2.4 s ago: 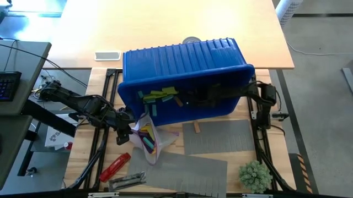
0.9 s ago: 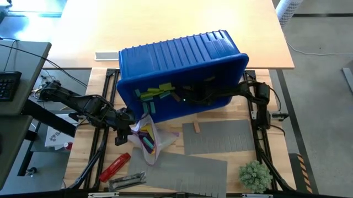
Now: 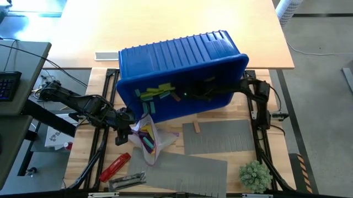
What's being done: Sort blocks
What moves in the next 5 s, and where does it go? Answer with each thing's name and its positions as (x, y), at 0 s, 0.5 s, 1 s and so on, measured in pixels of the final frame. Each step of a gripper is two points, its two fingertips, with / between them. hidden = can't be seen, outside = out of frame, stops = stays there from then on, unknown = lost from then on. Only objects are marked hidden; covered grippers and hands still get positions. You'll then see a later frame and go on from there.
tan wooden block: hidden hidden (168, 136) (160, 144) (151, 152) hidden hidden (149, 150) stops
robot's left gripper: (132, 132)/(132, 132) (133, 131)/(133, 131) (133, 130)/(133, 130) (133, 130)/(133, 130) (133, 131)/(133, 131) (131, 134)/(131, 134) (129, 137)/(129, 137) (129, 137)/(129, 137) (132, 138)/(132, 138) (129, 142)/(129, 142) (129, 142)/(129, 142)
robot's right gripper: (195, 95)/(196, 95) (178, 106)/(179, 105) (167, 133)/(167, 132) (157, 149)/(158, 147) (148, 152)/(149, 150) (143, 144)/(144, 143) (142, 141)/(145, 139) (185, 126)/(189, 124) (191, 132)/(196, 130) (191, 126)/(195, 125) (194, 125)/(198, 124)

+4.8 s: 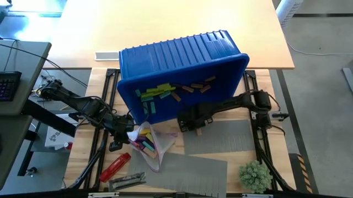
tan wooden block: (198, 130) hidden hidden hidden hidden hidden hidden (153, 138) stops
robot's left gripper: (129, 142)/(129, 142) (129, 142)/(129, 142) (129, 142)/(129, 142) (131, 140)/(131, 140) (132, 139)/(132, 139) (134, 144)/(134, 144) (133, 143)/(133, 143) (134, 143)/(134, 143) (134, 143)/(134, 143) (136, 141)/(136, 141) (137, 140)/(137, 140)
robot's right gripper: (192, 127)/(196, 126) (196, 130)/(202, 129) (192, 128)/(200, 127) (197, 128)/(200, 127) (167, 131)/(169, 129) (146, 140)/(148, 136) (144, 137)/(150, 128) (175, 119)/(185, 112) (177, 110)/(186, 107) (170, 97)/(177, 92) (172, 103)/(176, 98)

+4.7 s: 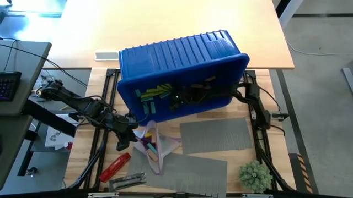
blue plastic bin: (181, 77) (180, 78) (180, 79) (179, 78) (178, 78) (178, 78) (178, 78) (178, 78) (177, 78) (176, 79) (174, 80)
translucent mesh zipper bag: (156, 146) (156, 145) (157, 143) (158, 140) (159, 139) (160, 140) (161, 141) (160, 143) stops
tan wooden block: (153, 137) (154, 137) (154, 135) (157, 132) (158, 131) (159, 131) (159, 132) (159, 135) (159, 136) hidden hidden
tan wooden block: hidden hidden (165, 107) (159, 127) hidden hidden hidden hidden (158, 151) stops
robot's left gripper: (137, 140)/(137, 140) (138, 138)/(138, 138) (140, 135)/(140, 135) (143, 126)/(143, 126) (145, 128)/(145, 128) (142, 131)/(142, 131) (140, 129)/(140, 129) (139, 134)/(139, 134) (142, 141)/(142, 141) (146, 138)/(146, 138) (148, 134)/(148, 134)
robot's right gripper: (170, 100)/(176, 95) (174, 102)/(176, 100) (169, 101)/(171, 99) (159, 130)/(161, 128) (151, 133)/(153, 132) (153, 137)/(155, 136) (156, 145)/(160, 141) (177, 114)/(182, 108) (184, 99)/(190, 95) (187, 94)/(192, 90) (185, 99)/(189, 94)

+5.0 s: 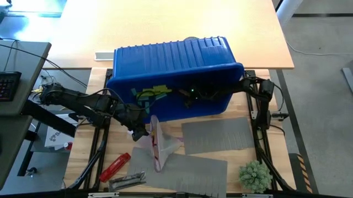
tan wooden block: (184, 92) (181, 92) (175, 111) (159, 136) (154, 148) hidden hidden hidden (154, 142) stops
robot's left gripper: (148, 134)/(148, 134) (148, 133)/(148, 133) (148, 133)/(148, 133) (149, 131)/(149, 131) (147, 135)/(147, 135) (143, 139)/(143, 139) (143, 144)/(143, 144) (143, 144)/(143, 144) stops
robot's right gripper: (185, 99)/(189, 94) (183, 96)/(185, 93) (177, 111)/(178, 108) (164, 150)/(166, 148) (154, 148)/(156, 149) (153, 148)/(156, 148) (149, 146)/(154, 147) (155, 140)/(161, 137) (173, 112)/(178, 106) (175, 111)/(181, 107) (185, 140)/(191, 136)

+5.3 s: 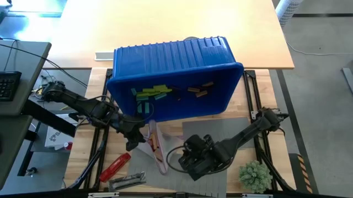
dark purple block: (174, 88) (174, 88) (174, 88) (174, 88) (174, 88) (174, 88) hidden hidden hidden (155, 153) (155, 151)
robot's left gripper: (145, 141)/(145, 141) (144, 143)/(144, 143) (144, 141)/(144, 141) (142, 143)/(142, 143) (141, 141)/(141, 141) (143, 140)/(143, 140) (143, 139)/(143, 140) (143, 139)/(143, 139) (143, 139)/(143, 139) (141, 142)/(141, 142) (136, 150)/(136, 151)
robot's right gripper: (183, 149)/(189, 145) (180, 153)/(185, 148) (176, 160)/(181, 154) (169, 143)/(175, 139) (165, 120)/(169, 115) (171, 104)/(176, 100) (176, 100)/(181, 97) (175, 99)/(177, 98) (177, 113)/(178, 111) (165, 154)/(167, 150) (154, 150)/(156, 148)

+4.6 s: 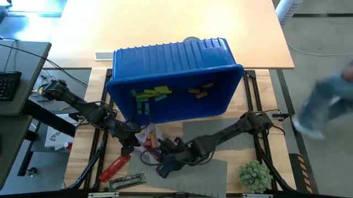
robot's left gripper: (140, 144)/(140, 144) (135, 151)/(135, 151) (138, 147)/(138, 147) (140, 145)/(140, 145) (141, 146)/(141, 146) (142, 144)/(142, 144) (142, 143)/(142, 143) stops
robot's right gripper: (160, 157)/(162, 154) (154, 149)/(157, 146) (163, 139)/(168, 131) (190, 103)/(196, 98) (192, 96)/(196, 90) (191, 90)/(196, 85) (190, 97)/(195, 92) (187, 98)/(192, 94) (186, 101)/(192, 98) (186, 100)/(190, 99) (188, 106)/(190, 105)

